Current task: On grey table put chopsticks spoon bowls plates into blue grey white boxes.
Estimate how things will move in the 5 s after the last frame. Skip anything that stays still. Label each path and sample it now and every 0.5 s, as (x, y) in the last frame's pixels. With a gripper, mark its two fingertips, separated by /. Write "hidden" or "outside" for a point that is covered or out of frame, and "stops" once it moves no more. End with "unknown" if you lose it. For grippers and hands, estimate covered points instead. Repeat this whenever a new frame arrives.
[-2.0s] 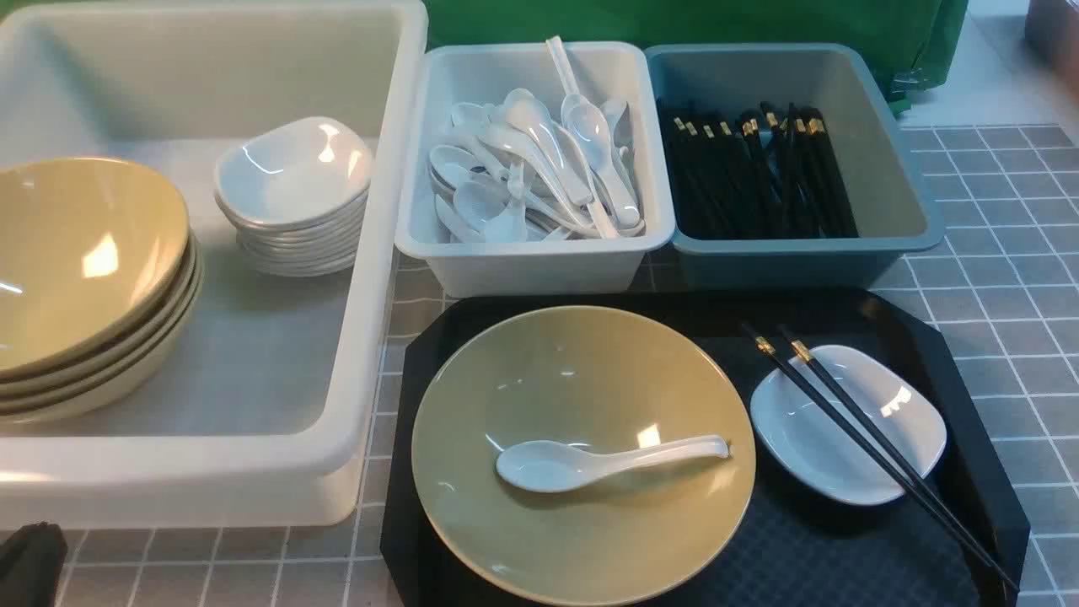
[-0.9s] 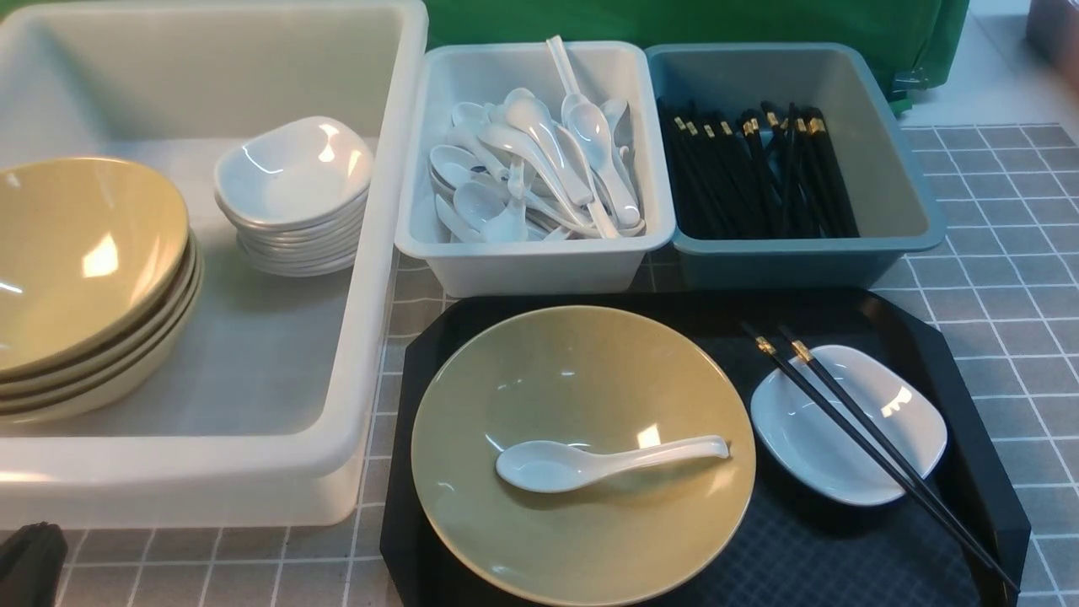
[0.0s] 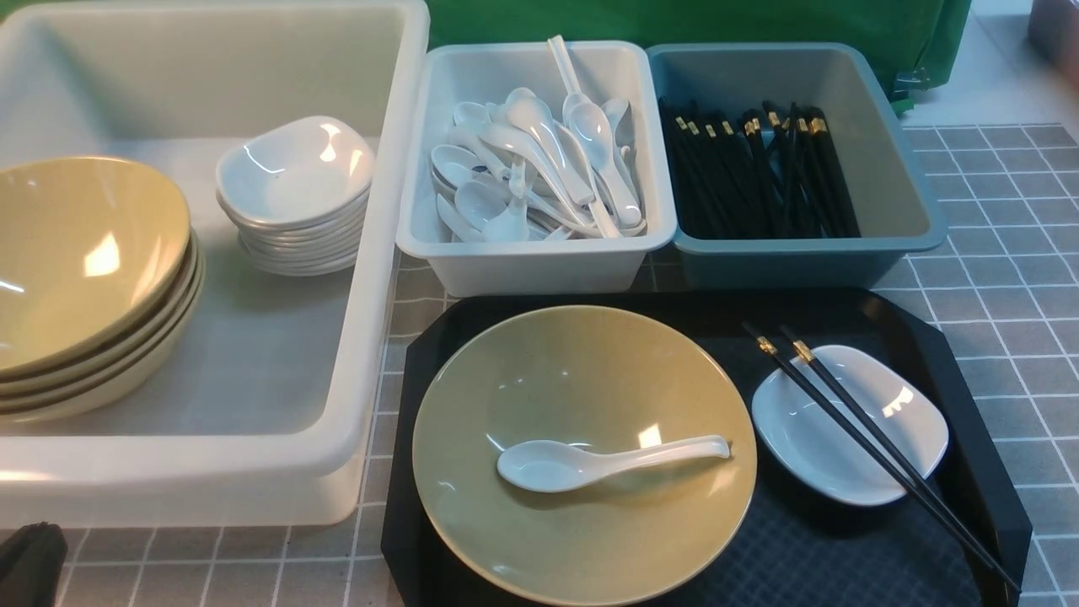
black chopstick with gold band: (880, 457) (880, 457) (880, 457) (880, 457) (880, 457) (880, 457) (880, 457) (888, 451) (857, 248) (783, 70) (784, 121)
black chopstick with gold band: (887, 447) (887, 447) (887, 447) (887, 447) (887, 447) (887, 447) (887, 447) (897, 448) (865, 252) (788, 77) (791, 125)
robot's left gripper: (49, 545)/(49, 545) (96, 517)/(96, 517) (107, 491)/(107, 491) (53, 361)/(54, 361) (133, 424)/(134, 424) (497, 419)/(497, 420) (545, 467)/(545, 468) (567, 436)/(567, 436) (590, 253)/(590, 253) (564, 68)/(564, 69) (490, 32)/(490, 33)
robot's right gripper: outside outside outside outside (1053, 434)/(1057, 431) (904, 459)/(927, 442) (857, 477)/(904, 448) (863, 468)/(878, 459) (844, 283)/(861, 274) (740, 22)/(758, 19) (763, 128)/(793, 127)

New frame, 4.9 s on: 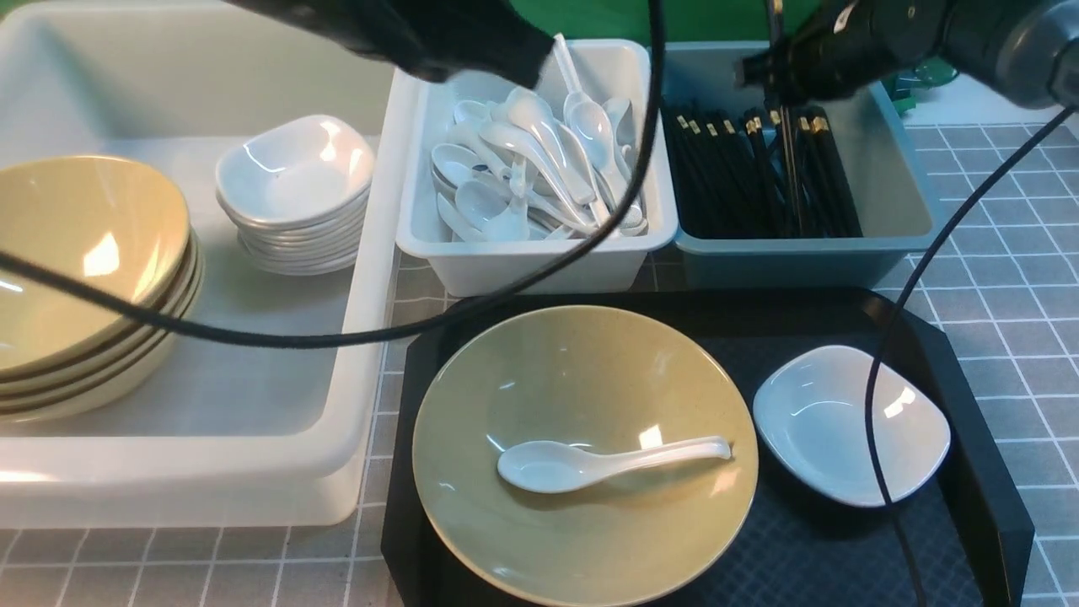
black chopstick with gold band: (784, 111) (781, 179) stops
black chopstick with gold band: (791, 116) (794, 179) stops
white soup spoon: (607, 464) (607, 464) (611, 466) (615, 469) (617, 469) (617, 467) (608, 431) (574, 303) (539, 174) hidden hidden
large tan bowl: (583, 454) (584, 454) (587, 454) (590, 455) (592, 455) (592, 455) (592, 455) (592, 455) (592, 455) (603, 456) (619, 456)
robot's left gripper: (502, 41)/(502, 42) (332, 203)/(333, 203) (227, 443)/(228, 444) (253, 450)/(253, 450) (301, 434)/(301, 434) (315, 409)/(316, 409) (313, 395)/(313, 395) (318, 349)/(318, 349) (398, 222)/(398, 222) (419, 235)/(454, 247) (520, 285)/(570, 332)
robot's right gripper: (765, 118)/(787, 117) (787, 97)/(845, 73) (678, 323)/(699, 261) (669, 545)/(663, 481) (653, 482)/(652, 478) (633, 465)/(644, 423) (684, 528)/(686, 472) (654, 343)/(659, 326) (584, 76)/(605, 66) (638, 110)/(706, 71) (793, 286)/(826, 258)

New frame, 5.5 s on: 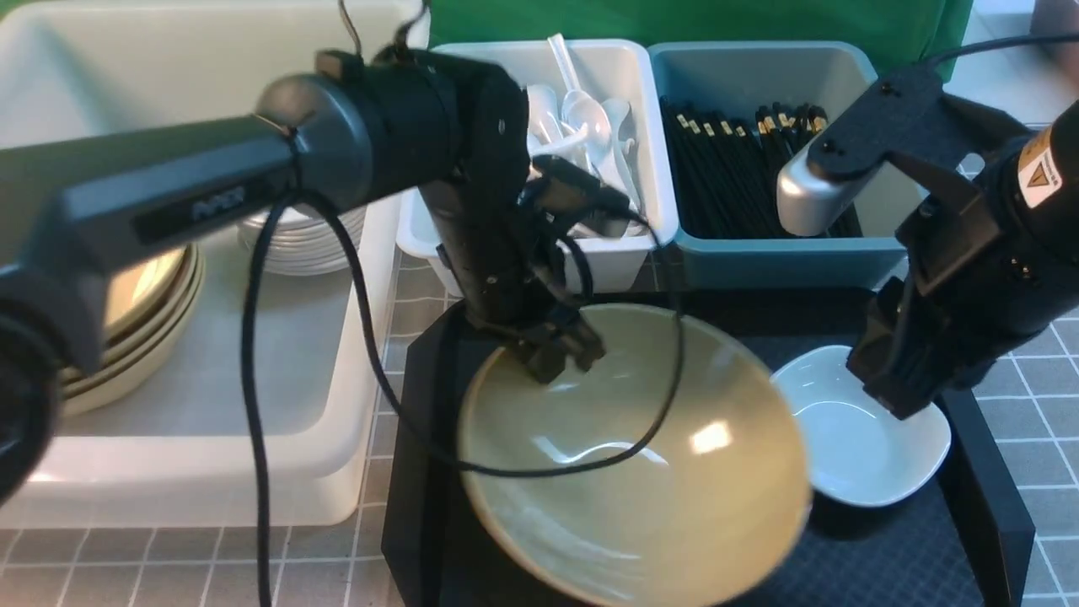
large tan bowl: (634, 457) (436, 389) (238, 322) (40, 255) stops
small white dish: (850, 425) (850, 425) (850, 425) (850, 425) (850, 425) (850, 425) (856, 426) (859, 429) (798, 335) (492, 87) (247, 63)
robot's left gripper: (537, 363)/(547, 370) (270, 29)/(272, 30) outside outside outside (513, 262)/(584, 283) (775, 368)/(836, 403) (760, 392)/(805, 421) (785, 385)/(790, 388) outside (167, 58)/(169, 58)
robot's right gripper: (883, 408)/(905, 382) (764, 327)/(771, 313) (687, 319)/(690, 313) (706, 338)/(708, 331) (717, 349)/(719, 342) (1054, 425)/(1059, 419) outside outside outside (923, 401)/(927, 393) (838, 411)/(842, 404)

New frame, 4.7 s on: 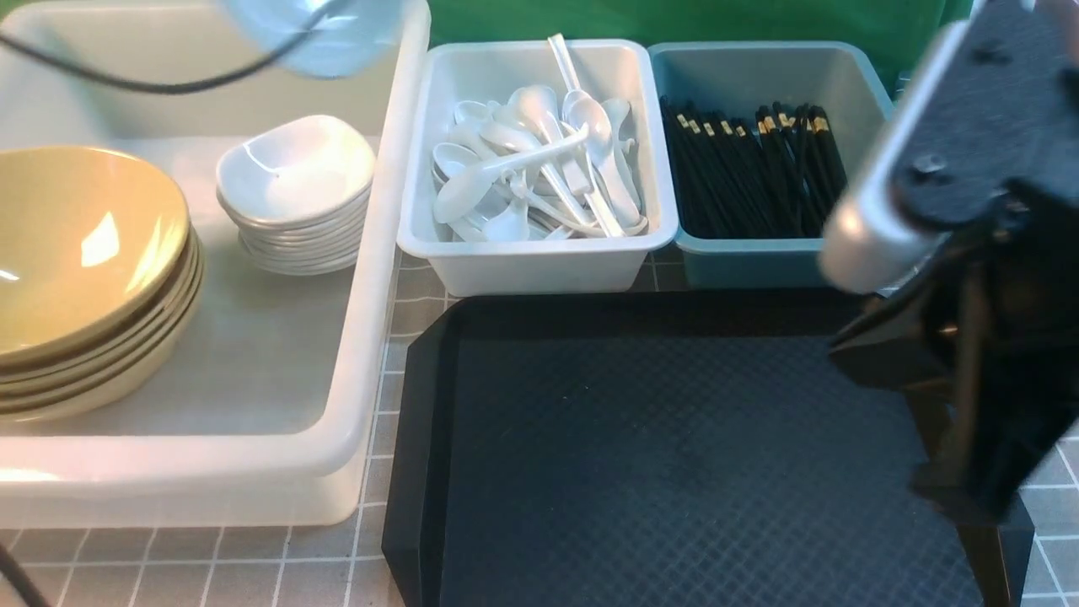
small white dish: (310, 2) (259, 93) (288, 157) (297, 165) stops
robot's left gripper: outside (210, 101)/(214, 101) (207, 157)/(273, 155) outside (33, 303)/(33, 303) outside stops
robot's right gripper: (880, 400)/(884, 392) (825, 407)/(829, 400) (808, 390)/(812, 383) (809, 389)/(814, 382) (941, 373)/(946, 366) (1018, 393)/(1024, 384) (1033, 453)/(1037, 444) outside outside outside outside

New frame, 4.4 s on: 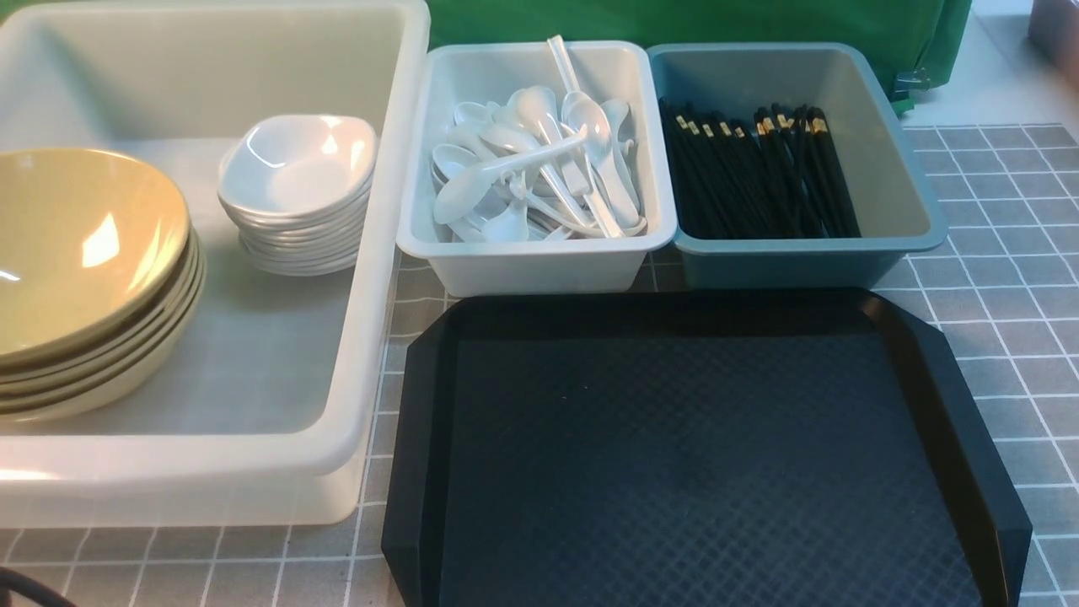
robot's left gripper: outside outside outside outside outside outside (49, 546)/(49, 546) (73, 546)/(73, 546) stops

